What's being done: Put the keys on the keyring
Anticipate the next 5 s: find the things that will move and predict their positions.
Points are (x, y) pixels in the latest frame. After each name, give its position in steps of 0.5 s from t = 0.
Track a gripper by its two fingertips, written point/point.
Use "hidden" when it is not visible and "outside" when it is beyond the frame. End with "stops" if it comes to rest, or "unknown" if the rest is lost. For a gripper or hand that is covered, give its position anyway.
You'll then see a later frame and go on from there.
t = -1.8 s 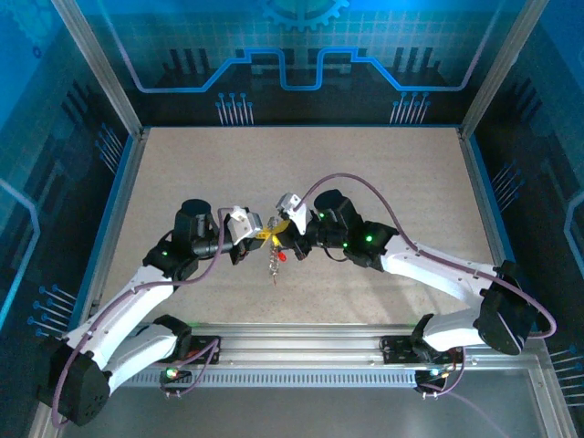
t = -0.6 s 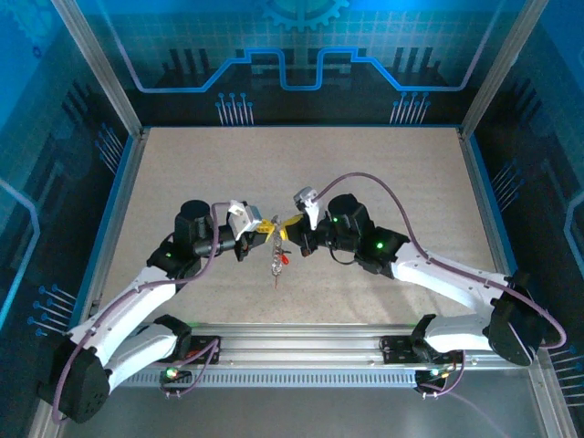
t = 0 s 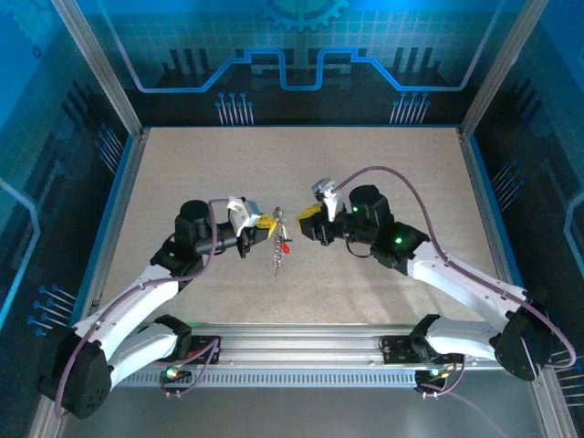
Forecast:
large metal keyring with attached keys: (278, 238) (279, 244) (280, 250) (282, 255) (286, 256) (286, 258) (287, 261) (289, 262) (291, 257) stops
key with yellow tag: (284, 230) (285, 236) (287, 242) (290, 245) (298, 252) (300, 254) (301, 255) (301, 258) (298, 252) stops
robot's left gripper: (275, 223)/(275, 223) (278, 230)/(278, 230) (279, 237)/(279, 237) (279, 238)/(279, 238) (278, 232)/(280, 243) (279, 243)/(280, 251) (283, 243)/(283, 249) (284, 247)/(284, 247) (287, 243)/(288, 244) (291, 242)/(291, 242) (292, 241)/(292, 241)
robot's right gripper: (297, 220)/(302, 215) (296, 238)/(298, 224) (285, 244)/(284, 233) (284, 241)/(284, 236) (287, 243)/(287, 242) (288, 244)/(288, 244) (289, 245)/(288, 245) (288, 247)/(288, 247) (299, 244)/(299, 237) (298, 245)/(298, 242) (295, 246)/(295, 241)

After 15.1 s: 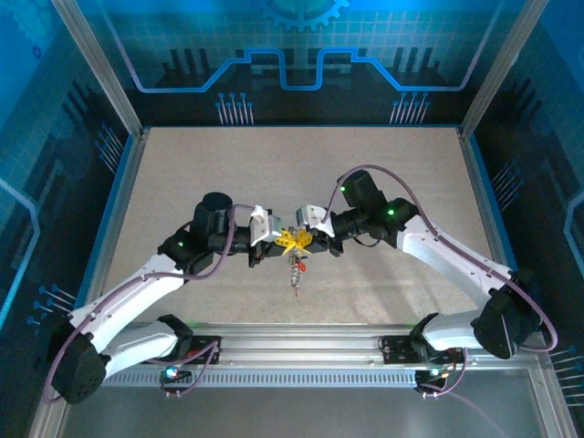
robot's right gripper: (298, 245)/(297, 243) (300, 245)/(300, 242) (299, 245)/(299, 241) (301, 250)/(300, 245) (304, 252)/(303, 245) (296, 259)/(294, 252) (297, 254)/(295, 247) (304, 261)/(303, 250) (299, 257)/(298, 248) stops

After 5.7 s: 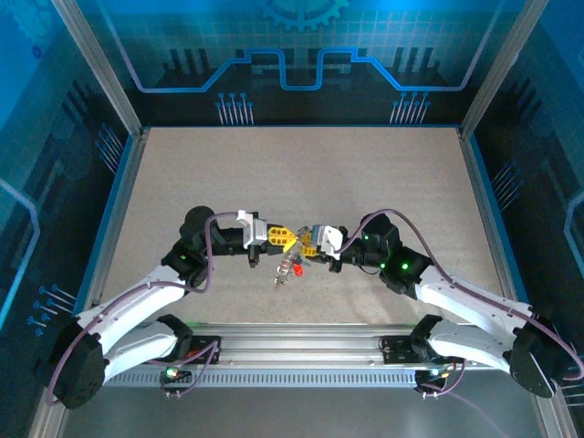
large metal keyring with attached keys: (293, 255) (297, 252) (300, 250) (304, 247) (309, 244) (314, 240) (319, 239) (322, 237) (315, 231) (302, 228) (294, 227)
robot's left gripper: (296, 239)/(296, 239) (295, 238)/(295, 238) (295, 244)/(295, 244) (290, 226)/(294, 251) (261, 201)/(281, 229) (215, 191)/(247, 200) (207, 196)/(239, 200) (198, 195)/(231, 196) (190, 202)/(223, 199) (191, 212)/(222, 204) (191, 214)/(221, 205)
robot's right gripper: (300, 248)/(301, 241) (304, 245)/(304, 242) (307, 245)/(307, 244) (311, 225)/(311, 224) (326, 213)/(325, 212) (331, 213)/(331, 212) (331, 225)/(330, 224) (341, 216)/(340, 215) (332, 202)/(331, 201) (313, 200)/(312, 199) (310, 214)/(310, 213)

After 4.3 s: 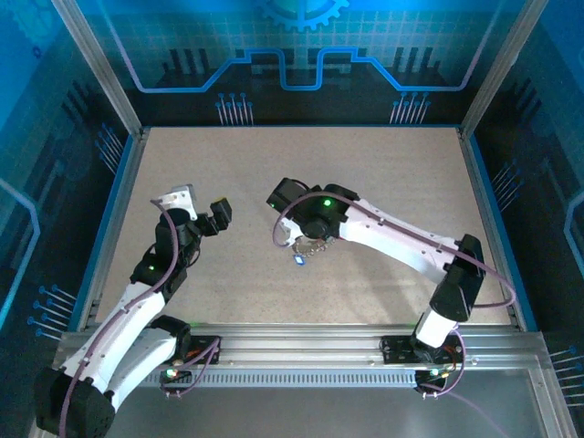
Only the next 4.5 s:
large metal keyring with attached keys: (313, 235) (287, 218) (305, 239) (319, 251) (322, 256) stops
robot's left gripper: (189, 206)/(221, 200) (191, 212)/(221, 204) (192, 214)/(221, 204) (196, 221)/(224, 209) (187, 223)/(216, 210) (198, 207)/(231, 210) (197, 206)/(229, 209) (193, 203)/(224, 205) (188, 205)/(219, 204) (188, 205)/(219, 204)
robot's right gripper: (323, 203)/(322, 202) (301, 201)/(300, 200) (332, 235)/(332, 234) (356, 265)/(356, 263) (361, 279)/(367, 247) (378, 215)/(410, 199) (380, 221)/(411, 216) (374, 210)/(404, 204) (374, 204)/(405, 198) (374, 205)/(404, 199)

